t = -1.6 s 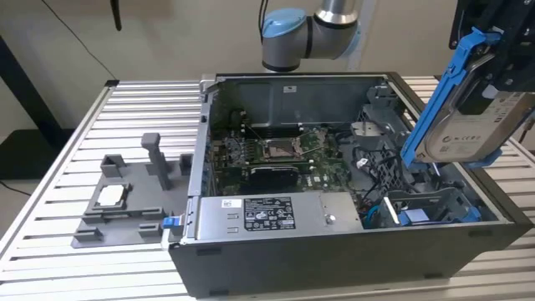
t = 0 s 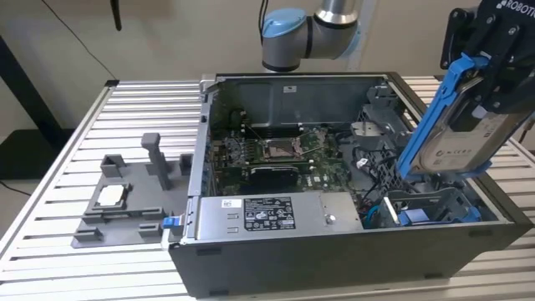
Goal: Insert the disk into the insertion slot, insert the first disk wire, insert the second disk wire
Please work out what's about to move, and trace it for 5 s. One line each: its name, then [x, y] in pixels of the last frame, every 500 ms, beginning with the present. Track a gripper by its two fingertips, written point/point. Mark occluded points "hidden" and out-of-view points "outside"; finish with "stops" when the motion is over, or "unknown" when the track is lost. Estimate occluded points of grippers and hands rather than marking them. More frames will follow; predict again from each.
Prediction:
hard disk in blue caddy: [471, 121] [469, 124] [468, 127] [466, 130] [464, 136] [462, 142] [460, 148] [458, 154] [455, 159] [453, 163] [452, 166]
gripper: [446, 116]/[459, 129] [444, 119]/[457, 132] [444, 120]/[457, 133] [442, 123]/[454, 136] [439, 128]/[451, 141] [438, 135]/[450, 148] [438, 141]/[450, 155] [437, 147]/[448, 160] [434, 152]/[446, 165] [434, 155]/[445, 169] [434, 158]/[445, 172]

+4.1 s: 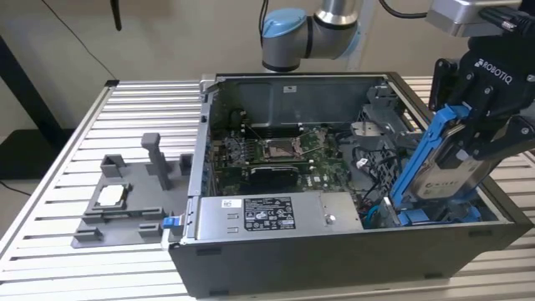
hard disk in blue caddy: [455, 160] [453, 163] [452, 166] [450, 168] [448, 171] [447, 173] [445, 176] [442, 181] [438, 185] stops
gripper: [434, 152]/[445, 166] [434, 156]/[445, 169] [434, 159]/[445, 173] [432, 160]/[442, 174] [431, 161]/[441, 174] [429, 162]/[439, 176] [426, 166]/[436, 180] [423, 171]/[432, 184] [420, 175]/[430, 189] stops

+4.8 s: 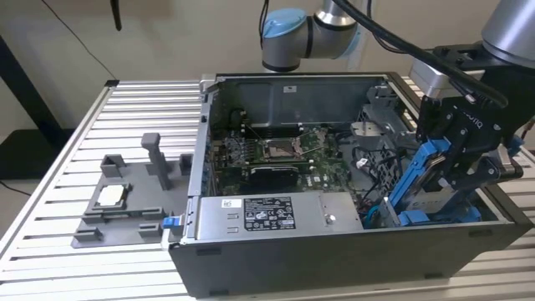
hard disk in blue caddy: [438, 185] [438, 186] [438, 186] [438, 187] [438, 188] [438, 188] [438, 188] [427, 204] [416, 220] stops
gripper: [421, 175]/[430, 189] [420, 174]/[431, 190] [419, 173]/[432, 191] [419, 172]/[433, 192] [417, 168]/[436, 195] [420, 164]/[439, 191] [423, 158]/[441, 184] [423, 153]/[441, 179] [424, 152]/[442, 178] [424, 151]/[442, 178] [432, 150]/[450, 176]

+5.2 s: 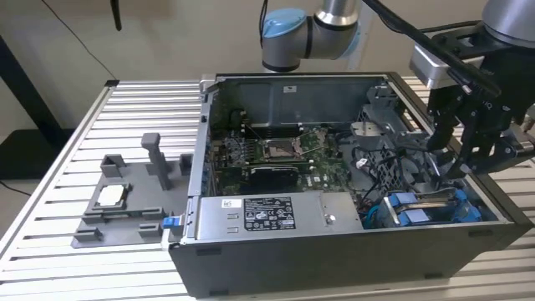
gripper: [434, 149]/[453, 175] [437, 149]/[457, 174] [437, 147]/[457, 172] [435, 147]/[456, 171] [435, 147]/[456, 171] [438, 151]/[452, 168] [442, 156]/[447, 162] stops

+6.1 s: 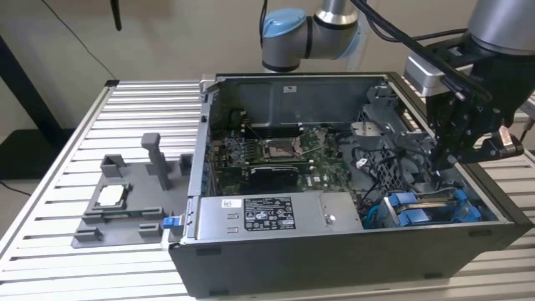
gripper: [437, 161]/[441, 167] [436, 162]/[440, 167] [435, 163]/[439, 168] [435, 164]/[439, 169] [434, 166]/[438, 171] [435, 168]/[439, 173] [440, 171]/[444, 176] [444, 173]/[448, 179] [445, 175]/[449, 180] [443, 177]/[447, 182] [442, 179]/[446, 184]

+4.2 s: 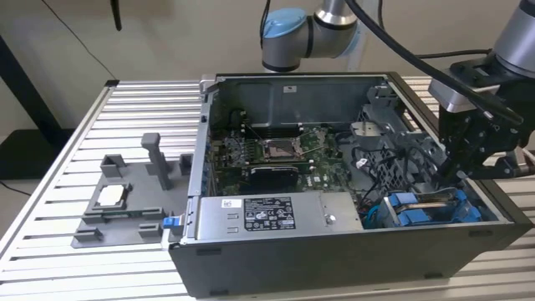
gripper: [444, 176]/[448, 181] [442, 178]/[446, 183] [442, 180]/[446, 185] [442, 182]/[445, 187] [442, 185]/[445, 190] stops

